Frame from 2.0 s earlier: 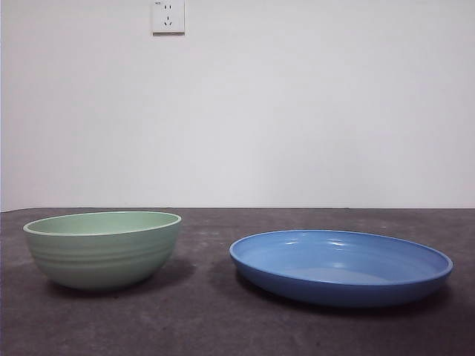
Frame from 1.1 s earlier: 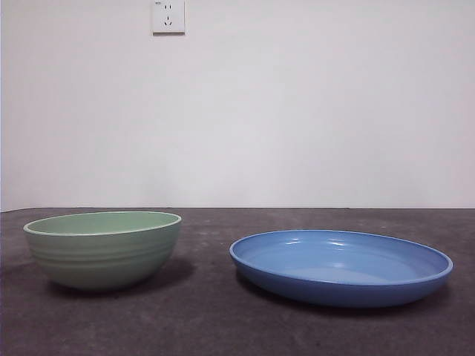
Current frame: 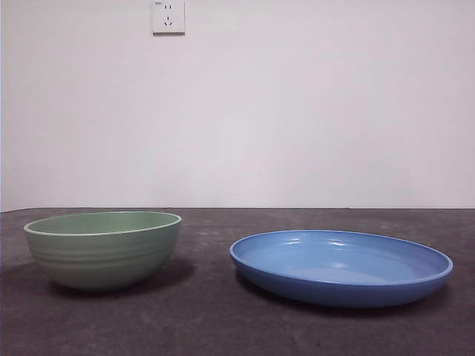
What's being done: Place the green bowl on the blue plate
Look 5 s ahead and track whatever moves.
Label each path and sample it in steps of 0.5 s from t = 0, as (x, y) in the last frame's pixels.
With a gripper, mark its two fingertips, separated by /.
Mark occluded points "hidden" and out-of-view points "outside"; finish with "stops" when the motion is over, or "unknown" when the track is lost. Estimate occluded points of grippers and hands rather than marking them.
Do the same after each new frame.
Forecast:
green bowl: (102, 250) (102, 250) (102, 250) (102, 250) (102, 250) (102, 250) (114, 227) (161, 170) (265, 168) (340, 214) (339, 238)
left gripper: outside outside outside (4, 179)/(87, 148) (13, 235)/(96, 212) (33, 251)/(77, 243) (58, 224)/(69, 221) (106, 167)/(114, 164) (208, 169)/(217, 166) (277, 213)/(286, 210) (273, 237)/(284, 233)

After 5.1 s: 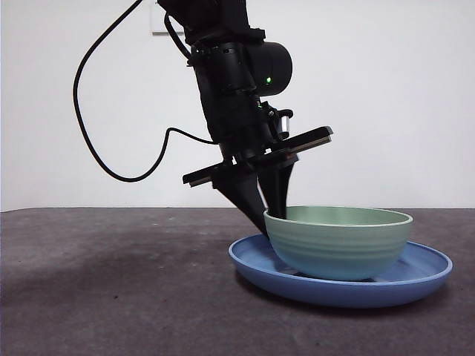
green bowl: (338, 243) (338, 243) (338, 243) (338, 243) (338, 243) (338, 243) (338, 243) (338, 243) (338, 243) (333, 235) (313, 205)
blue plate: (341, 268) (341, 268) (341, 268) (341, 268) (341, 268) (341, 268) (341, 268) (341, 268) (341, 268) (336, 260) (316, 229)
left gripper: (272, 242)/(284, 237) (231, 135)/(305, 111) (166, 18)/(239, 0) outside outside outside outside outside outside outside outside
right gripper: outside outside outside outside outside outside (448, 138)/(474, 159) (432, 204)/(473, 225) (413, 240)/(454, 257) (398, 254)/(415, 258) (380, 221)/(387, 224)

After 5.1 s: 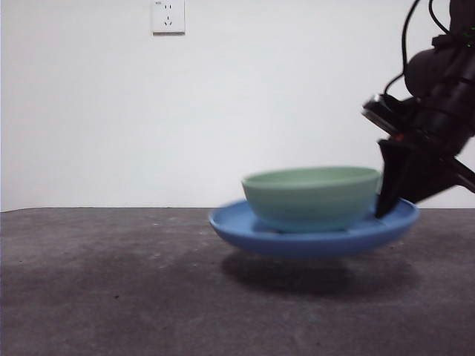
green bowl: (311, 201) (222, 179) (211, 232) (211, 243) stops
blue plate: (314, 225) (216, 204) (206, 259) (206, 269) stops
right gripper: (378, 217)/(384, 220) (292, 202)/(298, 204) (285, 251)/(292, 253) (277, 251)/(305, 265) (305, 168)/(341, 193) outside outside outside outside outside outside

